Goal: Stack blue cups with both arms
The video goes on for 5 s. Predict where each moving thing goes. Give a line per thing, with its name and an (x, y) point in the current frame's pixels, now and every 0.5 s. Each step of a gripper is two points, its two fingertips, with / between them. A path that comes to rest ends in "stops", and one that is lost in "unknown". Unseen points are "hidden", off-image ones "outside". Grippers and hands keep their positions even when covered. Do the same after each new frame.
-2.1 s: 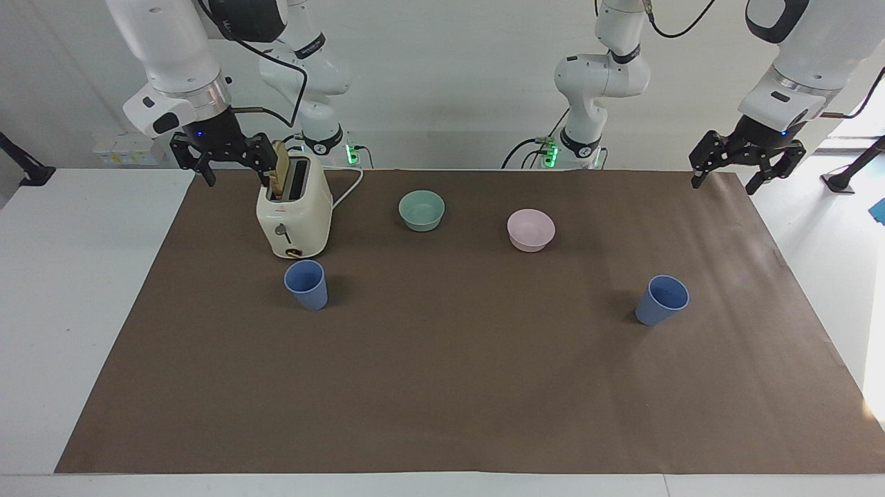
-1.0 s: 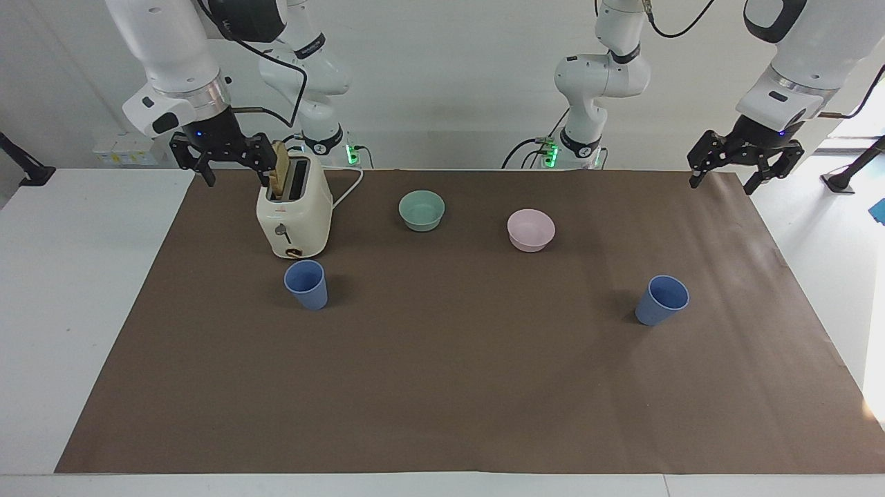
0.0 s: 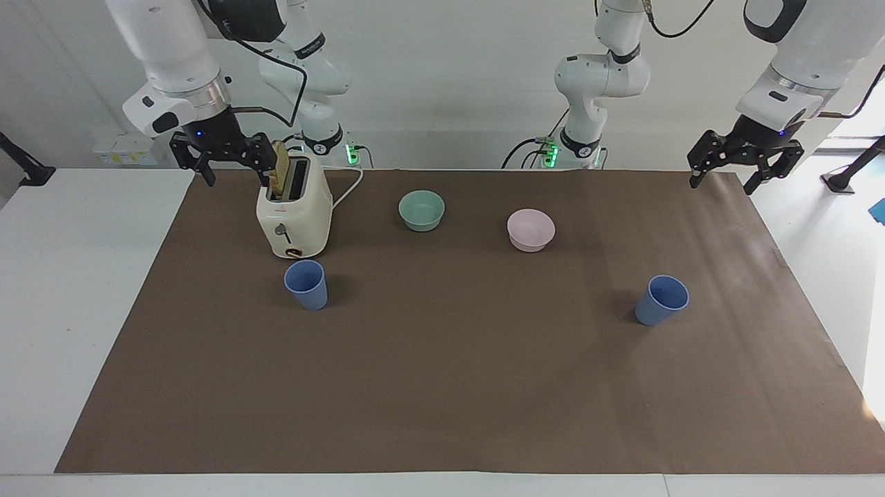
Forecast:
blue cup: (662, 300) (662, 300) (662, 300) (662, 300) (662, 300) (662, 300) (662, 300) (662, 300) (662, 300) (649, 299) (582, 291)
robot's left gripper: (697, 185)/(748, 190) (697, 185)/(748, 190) (697, 185)/(748, 190) (694, 185)/(745, 190) (694, 185)/(745, 191) (696, 213)/(746, 218) (684, 247)/(730, 251) (673, 276)/(714, 279) (673, 300)/(699, 301) (679, 300)/(681, 300) (600, 293)/(602, 293)

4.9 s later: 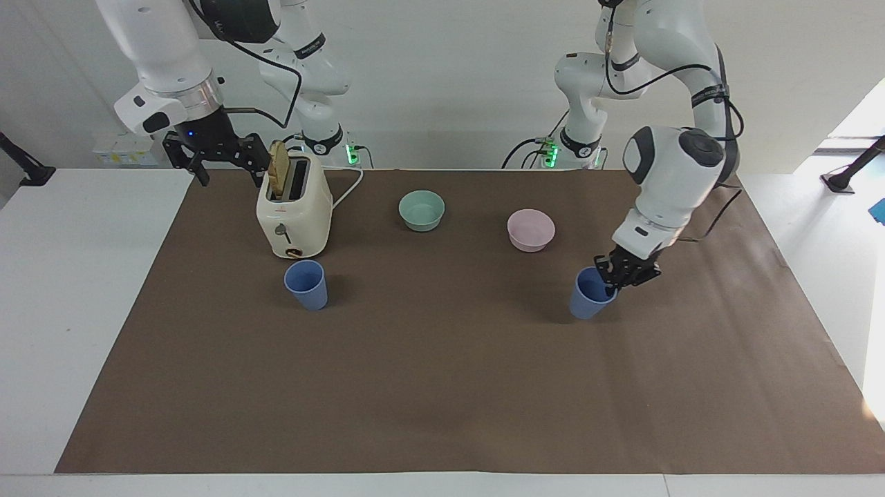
blue cup: (592, 293) (511, 282) (486, 280) stops
blue cup: (307, 284) (307, 284) (307, 284) (307, 284) (307, 284) (307, 284) (307, 284) (307, 284) (307, 284) (307, 283) (340, 268)
robot's left gripper: (613, 294)/(615, 295) (523, 280)/(525, 280) (499, 281)/(501, 281) (491, 279)/(512, 280) (511, 259)/(551, 262) (608, 229)/(653, 235) (682, 213)/(733, 218) (701, 208)/(752, 211) (693, 202)/(743, 206) stops
robot's right gripper: (208, 182)/(258, 184) (208, 182)/(258, 184) (208, 183)/(258, 184) (207, 184)/(257, 185) (202, 192)/(252, 194) (222, 231)/(267, 232) (243, 265)/(286, 265) (266, 285)/(305, 285) (279, 288)/(297, 288) (290, 286)/(292, 286) (317, 266)/(319, 266)

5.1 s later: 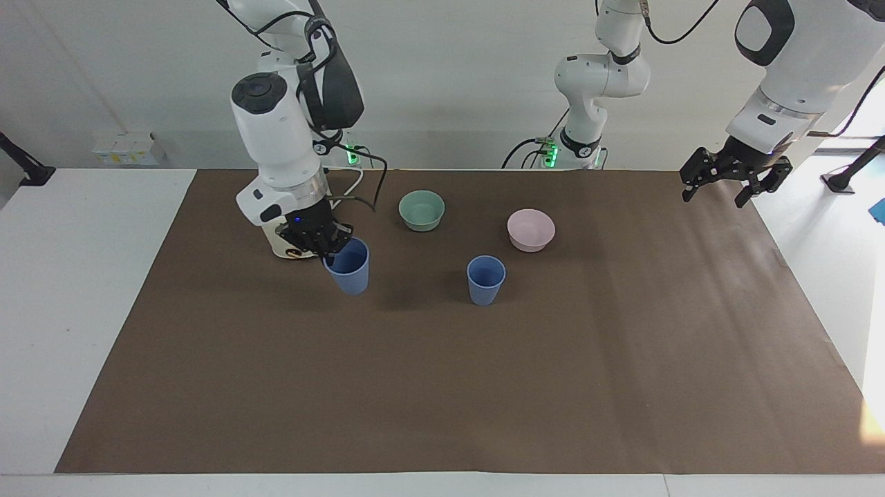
blue cup: (347, 265) (423, 239) (479, 234) (488, 249) (488, 258) (485, 267) (484, 275) stops
robot's right gripper: (328, 262)/(330, 262) (405, 232)/(408, 232) (456, 227)/(458, 227) (469, 248)/(471, 248) (468, 254)/(470, 254) (467, 265)/(469, 265) (460, 270)/(475, 270) (413, 242)/(456, 246) (328, 205)/(377, 209) (242, 173)/(294, 178) (241, 186)/(291, 189)

